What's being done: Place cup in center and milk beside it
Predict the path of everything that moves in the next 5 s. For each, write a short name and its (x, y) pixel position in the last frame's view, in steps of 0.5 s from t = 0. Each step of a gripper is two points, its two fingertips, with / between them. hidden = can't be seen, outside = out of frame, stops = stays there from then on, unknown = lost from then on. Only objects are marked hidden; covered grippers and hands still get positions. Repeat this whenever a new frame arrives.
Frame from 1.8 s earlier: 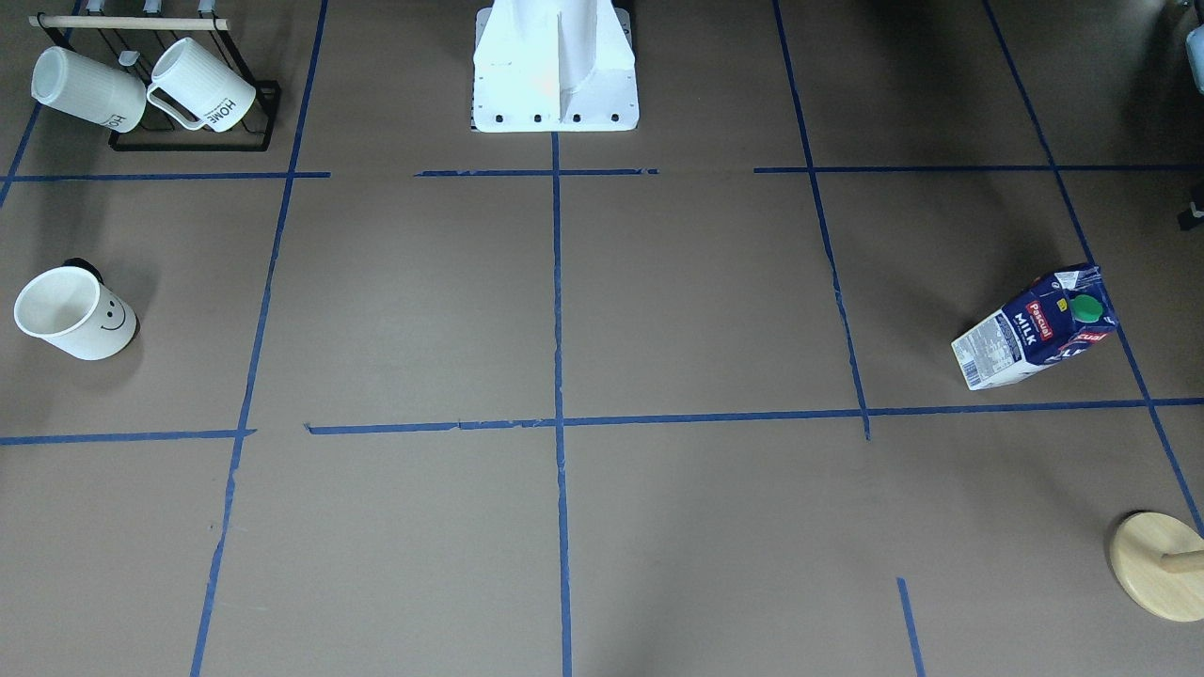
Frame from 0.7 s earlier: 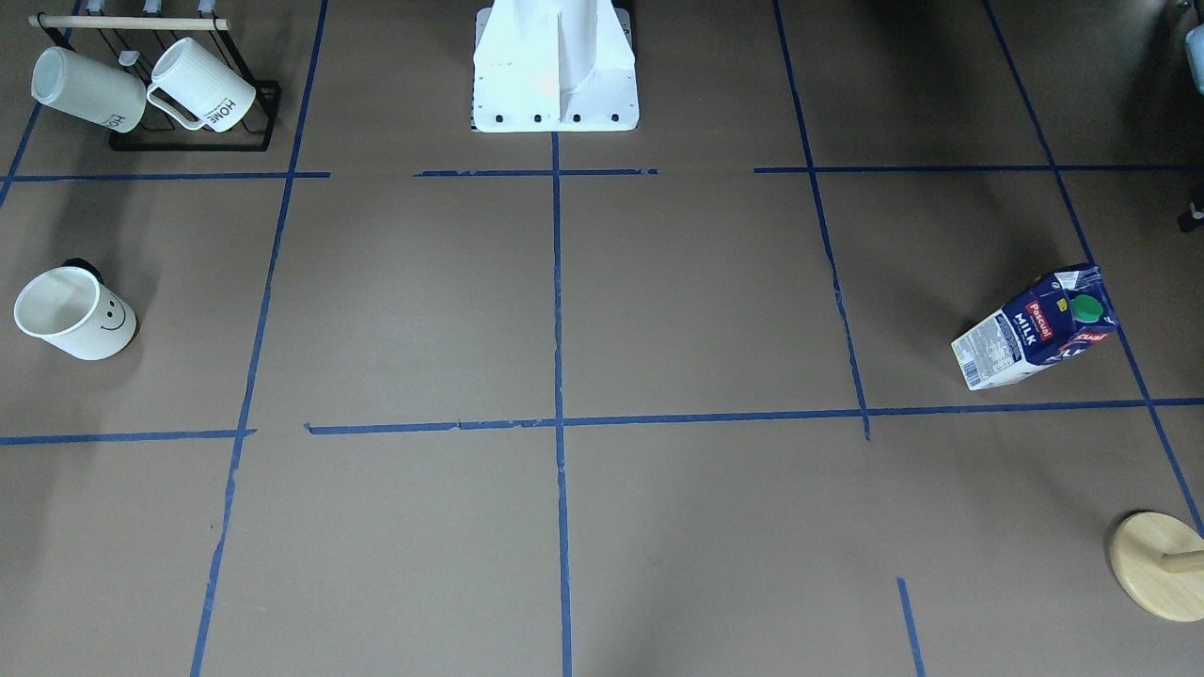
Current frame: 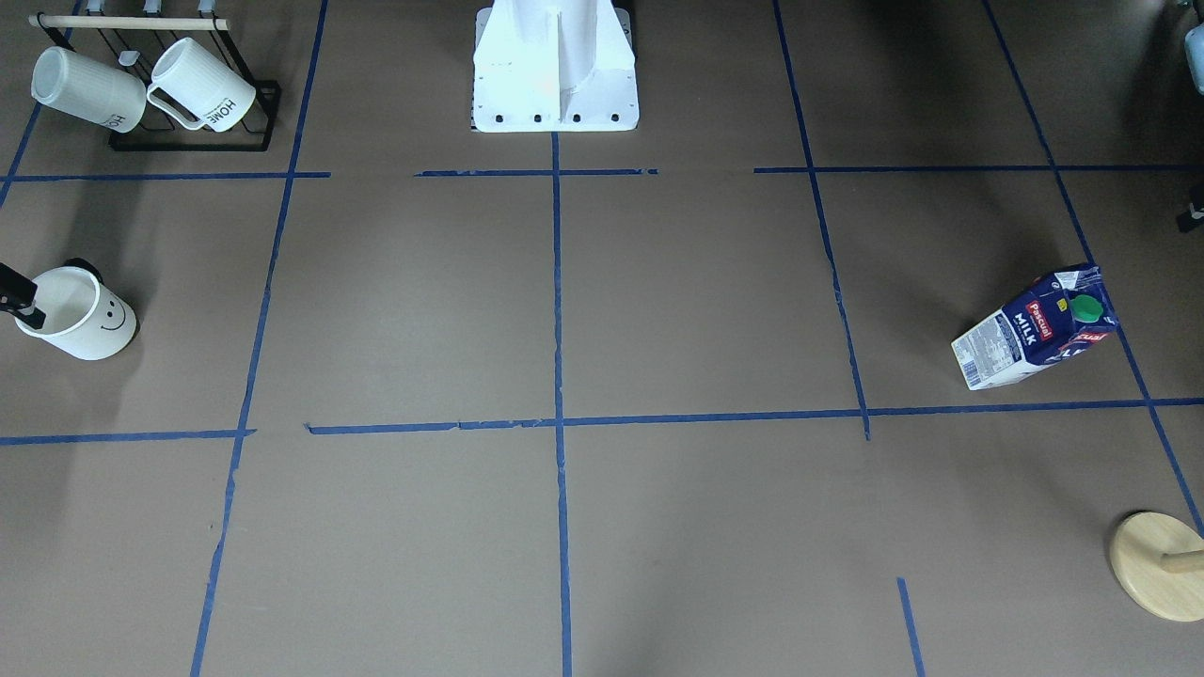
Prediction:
white cup with black handle: (77, 312) (115, 331) (152, 350) (190, 369) (319, 368) (454, 366) (530, 365) stops
robot's left gripper: outside/(1182, 225) outside/(1182, 225) outside/(1182, 225) outside/(1181, 225) outside/(1181, 225) outside/(1181, 225) outside/(1181, 225) outside/(1181, 225) outside/(1182, 226) outside/(1186, 241) outside/(1189, 257)
robot's right gripper: (54, 316)/outside (63, 317)/(8, 324) (59, 332)/(56, 332) (153, 378)/(149, 378) (360, 376)/(357, 375) (476, 375)/(473, 374) (497, 364)/(494, 363) (509, 365)/(487, 361) (513, 365)/(439, 351) (318, 363)/(227, 358) (21, 339)/outside

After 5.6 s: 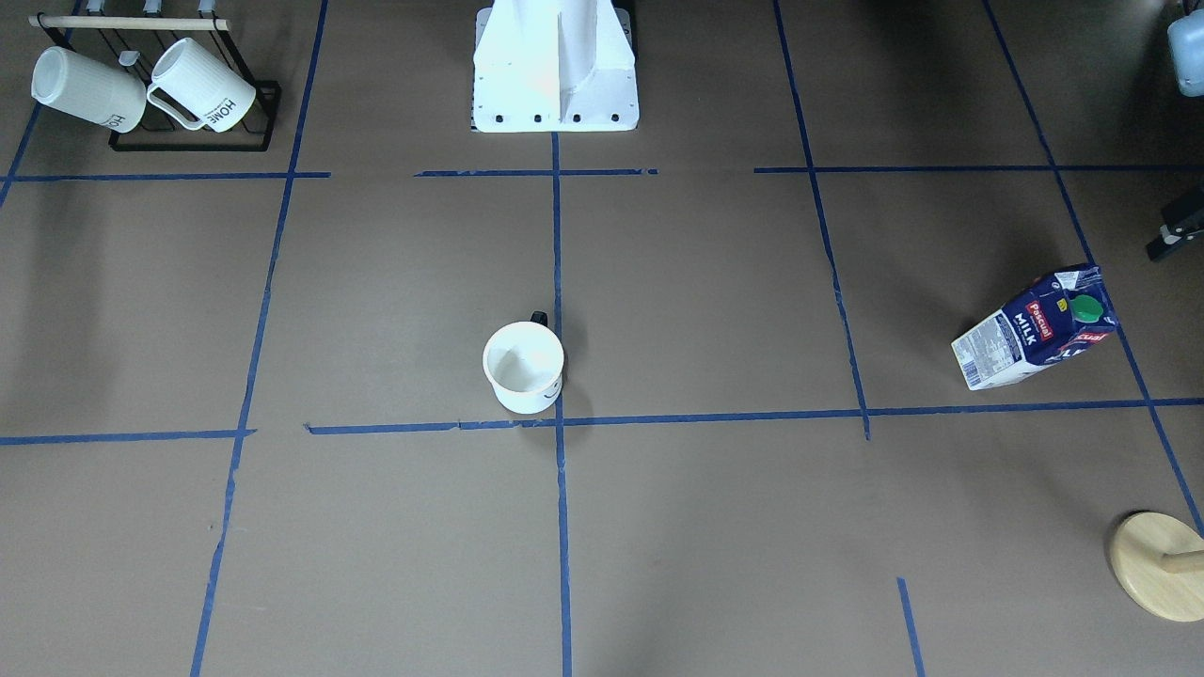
blue and white milk carton: (1035, 329) (1035, 329) (1034, 330) (1024, 338) (1015, 346) (915, 349) (758, 347) (683, 341) (609, 335) stops
robot's left gripper: outside/(1152, 256) (1171, 275)/(1100, 270) (1124, 291)/(1056, 294) (1109, 303)/(1042, 308) (1071, 321)/(1039, 322) (1014, 334)/(978, 335) (770, 318)/(734, 320) (642, 303)/(607, 306) (629, 311)/(596, 315) (655, 301)/(576, 308) (798, 297)/(713, 290)

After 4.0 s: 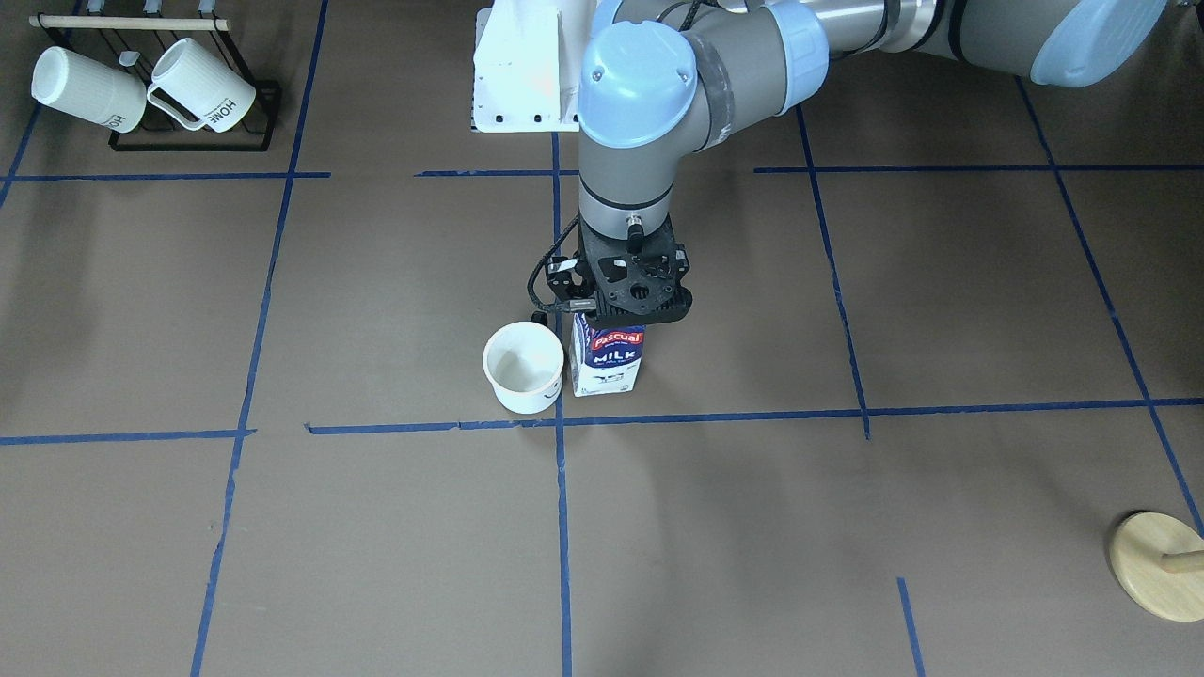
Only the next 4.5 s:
robot's left gripper: (630, 311)/(596, 315) (656, 301)/(577, 308) (820, 298)/(734, 290) (1129, 305)/(1041, 281) outside/(1182, 229) outside outside stops

